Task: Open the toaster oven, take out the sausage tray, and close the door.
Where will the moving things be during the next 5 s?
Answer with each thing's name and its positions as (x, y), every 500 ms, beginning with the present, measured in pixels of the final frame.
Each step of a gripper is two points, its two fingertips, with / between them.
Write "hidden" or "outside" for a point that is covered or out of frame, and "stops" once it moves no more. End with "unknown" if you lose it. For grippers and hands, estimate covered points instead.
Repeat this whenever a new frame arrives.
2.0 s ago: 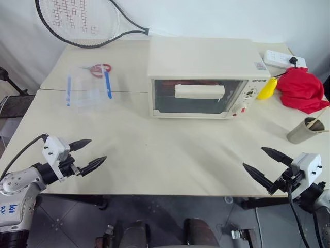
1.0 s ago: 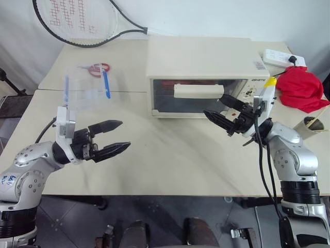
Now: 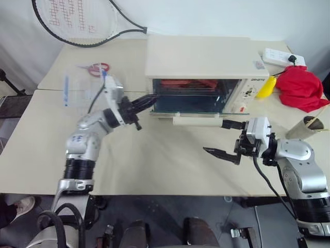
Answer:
glass toaster oven door with white handle: (196, 115) (195, 129) (191, 137) (189, 137) (187, 137) (184, 136) (182, 136) (180, 135) (184, 135) (189, 135) (189, 135)
metal baking tray: (188, 82) (189, 82) (189, 82) (187, 81) (185, 81) (182, 82) (180, 83) (179, 93) (184, 107) (190, 117) (193, 122)
red sausage: (175, 82) (176, 82) (177, 82) (174, 82) (172, 82) (169, 83) (167, 83) (167, 93) (171, 106) (177, 116) (178, 122)
red sausage: (206, 80) (207, 80) (207, 80) (205, 79) (203, 79) (200, 79) (197, 79) (197, 88) (204, 101) (210, 109) (212, 113)
red sausage: (205, 83) (206, 83) (206, 83) (204, 82) (201, 82) (199, 82) (196, 83) (196, 91) (202, 105) (208, 114) (210, 118)
left gripper: (157, 95)/(158, 98) (171, 120)/(172, 122) (161, 134)/(164, 139) (134, 126)/(145, 140) (127, 118)/(141, 136) (136, 105)/(148, 123) (144, 92)/(156, 110) (149, 87)/(160, 105) (151, 89)/(162, 106) (152, 94)/(160, 107) (150, 107)/(150, 109)
right gripper: (211, 122)/(203, 148) (237, 130)/(223, 153) (253, 119)/(235, 136) (214, 98)/(205, 107) (196, 89)/(192, 95) (192, 91)/(189, 96) (187, 92)/(187, 96) (186, 102)/(187, 106) (192, 118)/(193, 122) (197, 128)/(199, 134) (200, 133)/(202, 139)

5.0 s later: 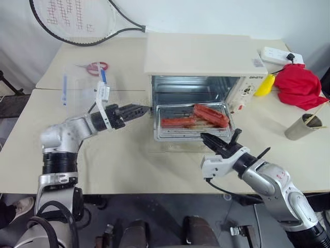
glass toaster oven door with white handle: (189, 135) (189, 135) (190, 135) (190, 136) (191, 136) (190, 136) (190, 137) (191, 136) (193, 128) (199, 101) (202, 97)
metal baking tray: (193, 122) (190, 124) (185, 127) (158, 134) (132, 141) (111, 142) (101, 140) (102, 139) (103, 136) (110, 139) (135, 143)
red sausage: (178, 122) (173, 125) (168, 128) (142, 138) (116, 149) (95, 158) (90, 159) (91, 157) (93, 154) (99, 156) (119, 156)
red sausage: (212, 113) (207, 113) (202, 115) (173, 118) (144, 121) (112, 128) (103, 132) (103, 131) (104, 128) (113, 130) (138, 136)
red sausage: (210, 118) (206, 118) (201, 120) (173, 124) (145, 127) (119, 135) (109, 146) (110, 144) (111, 142) (119, 145) (139, 151)
left gripper: (150, 107)/(150, 109) (156, 107)/(150, 119) (162, 118)/(156, 123) (136, 131)/(132, 136) (109, 145)/(107, 149) (90, 154)/(91, 158) (84, 153)/(85, 157) (85, 152)/(87, 156) (86, 148)/(88, 153) (93, 149)/(95, 153) (115, 149)/(116, 153)
right gripper: (200, 133)/(202, 139) (197, 135)/(200, 142) (193, 137)/(196, 144) (220, 137)/(218, 145) (246, 136)/(240, 146) (238, 143)/(238, 145) (228, 138)/(228, 139) (236, 136)/(236, 138) (222, 140)/(222, 142) (231, 111)/(230, 113) (239, 123)/(232, 133)

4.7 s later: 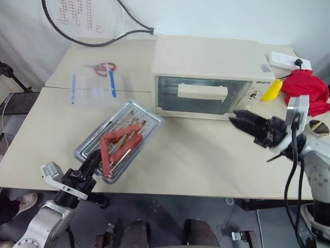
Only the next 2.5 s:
metal baking tray: (119, 141) (145, 145) (171, 149) (196, 153) (195, 157) (194, 160)
red sausage: (105, 157) (128, 156) (150, 155) (172, 153) (175, 155) (178, 156)
red sausage: (123, 132) (148, 139) (174, 147) (201, 151) (205, 150) (209, 148)
red sausage: (126, 148) (148, 153) (169, 158) (191, 162) (192, 163) (194, 164)
left gripper: (100, 150)/(102, 154) (126, 148)/(126, 152) (151, 146)/(150, 150) (176, 144)/(174, 147) (150, 144)/(152, 154) (123, 143)/(129, 160)
right gripper: (233, 111)/(228, 118) (243, 131)/(235, 144) (254, 152)/(241, 169) (262, 169)/(245, 191) (258, 165)/(244, 187) (253, 161)/(242, 184)

